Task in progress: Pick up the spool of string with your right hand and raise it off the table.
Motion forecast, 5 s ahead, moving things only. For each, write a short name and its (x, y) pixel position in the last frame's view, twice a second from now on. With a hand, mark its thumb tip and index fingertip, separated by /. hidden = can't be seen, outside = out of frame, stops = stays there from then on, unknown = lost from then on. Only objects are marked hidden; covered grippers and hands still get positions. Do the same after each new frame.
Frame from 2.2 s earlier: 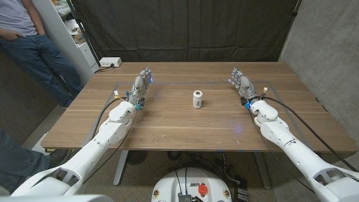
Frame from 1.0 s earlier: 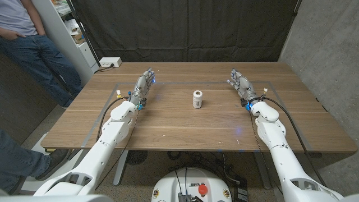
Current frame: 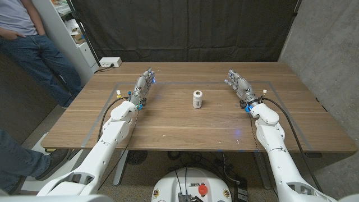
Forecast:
right robot hand: (225, 81)/(230, 70) (224, 81)/(228, 71) (222, 81)/(227, 71) (221, 80)/(226, 70) (219, 81)/(223, 70) (217, 82)/(221, 71) (216, 82)/(219, 72) (214, 82)/(218, 72) (213, 80)/(217, 71) (211, 80)/(215, 72) (210, 82)/(214, 72)

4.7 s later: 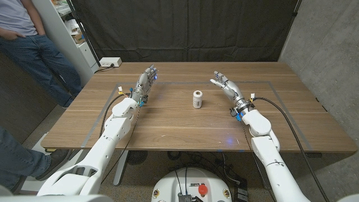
right robot hand: (210, 80)/(215, 72) (209, 83)/(214, 73) (205, 85)/(210, 74) (202, 86)/(208, 74) (199, 88)/(205, 75) (196, 89)/(202, 75) (195, 90)/(201, 76) (194, 91)/(201, 76) (193, 92)/(201, 77) stops

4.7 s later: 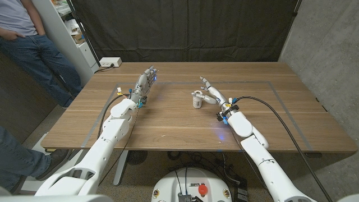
right robot hand: (192, 94)/(200, 77) (192, 95)/(200, 79) (191, 96)/(201, 80) (191, 97)/(201, 82) (191, 97)/(200, 82) (190, 98)/(200, 83) (190, 98)/(199, 84) (189, 98)/(197, 84) (188, 99)/(195, 84) stops

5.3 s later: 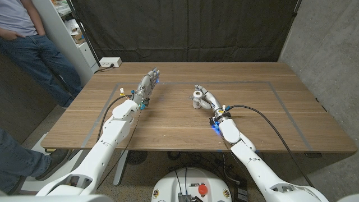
white spool of string: (197, 99) (197, 99) (197, 100) (197, 101) (199, 102) (199, 102) (200, 101) (200, 99) (201, 97) (201, 94) (201, 91)
right robot hand: (190, 97)/(195, 85) (190, 97)/(194, 87) (190, 97)/(193, 89) (190, 97)/(192, 91) (190, 98)/(192, 92) (190, 97)/(193, 92) (191, 96)/(193, 91) (191, 93)/(194, 89) (192, 91)/(194, 85) (192, 88)/(194, 82) (192, 85)/(194, 80)

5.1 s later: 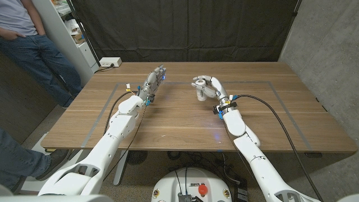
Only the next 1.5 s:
white spool of string: (201, 90) (202, 87) (202, 84) (203, 81)
right robot hand: (192, 84)/(194, 79) (192, 81)/(194, 76) (193, 77)/(194, 72) (193, 74)/(195, 69)

